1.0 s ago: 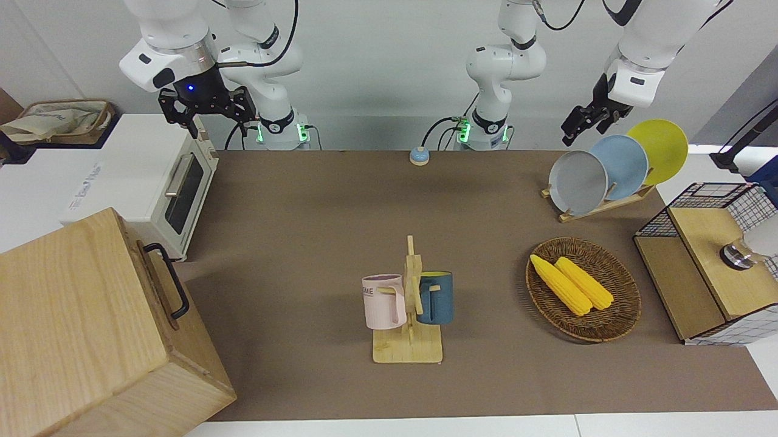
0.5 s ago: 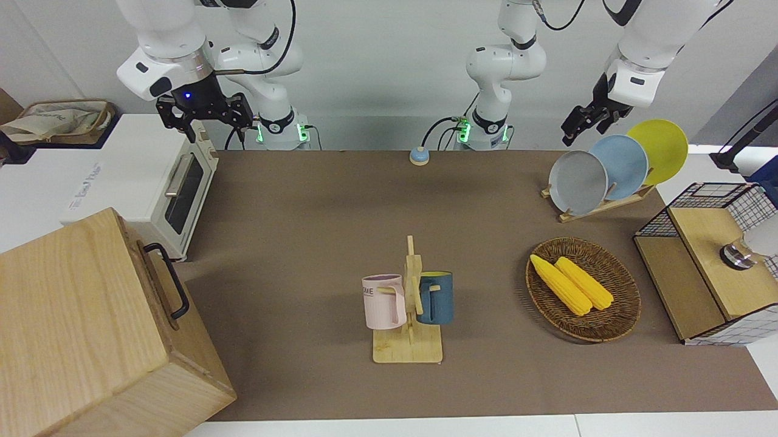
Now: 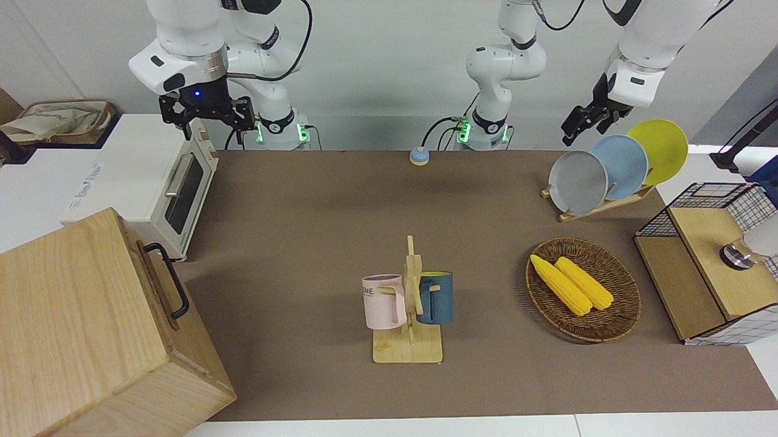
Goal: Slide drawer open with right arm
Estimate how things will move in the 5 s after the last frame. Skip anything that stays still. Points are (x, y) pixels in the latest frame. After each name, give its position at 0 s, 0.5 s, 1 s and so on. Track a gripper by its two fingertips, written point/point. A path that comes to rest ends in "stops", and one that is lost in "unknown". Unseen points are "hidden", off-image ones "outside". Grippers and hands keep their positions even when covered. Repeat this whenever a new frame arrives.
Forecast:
wooden drawer with black handle: (100, 325) (100, 325) (100, 325) (100, 325) (100, 325) (100, 325) (100, 325) (100, 325) (100, 325) (119, 315) (142, 303)
robot's right gripper: (192, 137)/(239, 141) (213, 141)/(258, 156) (211, 158)/(249, 178) (224, 184)/(249, 203) (225, 205)/(245, 222) (203, 232)/(224, 248) (182, 255)/(204, 270) (168, 273)/(191, 286) (161, 286)/(171, 292) (166, 286)/(172, 289) (201, 267)/(205, 271)

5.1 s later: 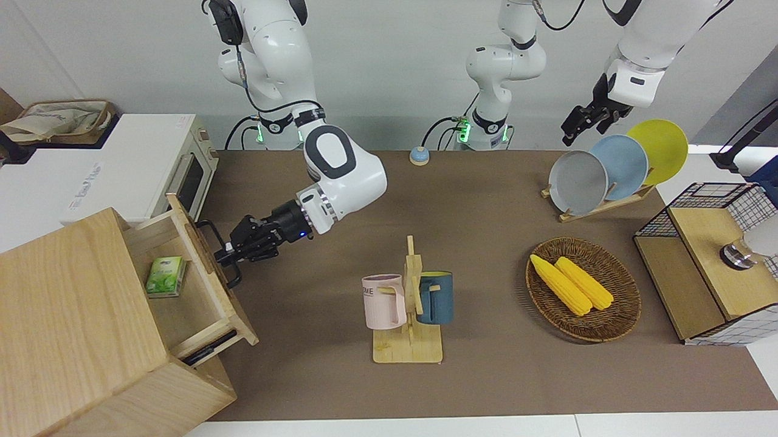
wooden drawer with black handle: (148, 300) (176, 285) (200, 272) (215, 264) (225, 260) stops
small green box: (165, 277) (196, 260) (220, 246) (236, 237) (246, 233) stops
robot's right gripper: (215, 260)/(219, 263) (251, 239)/(255, 243) (280, 222)/(283, 226) (296, 212)/(299, 216) (297, 204)/(303, 211) (295, 188)/(309, 208) (311, 178)/(324, 198) (307, 166)/(323, 187) (272, 150)/(306, 168) (246, 135)/(290, 146) (212, 133)/(254, 136)

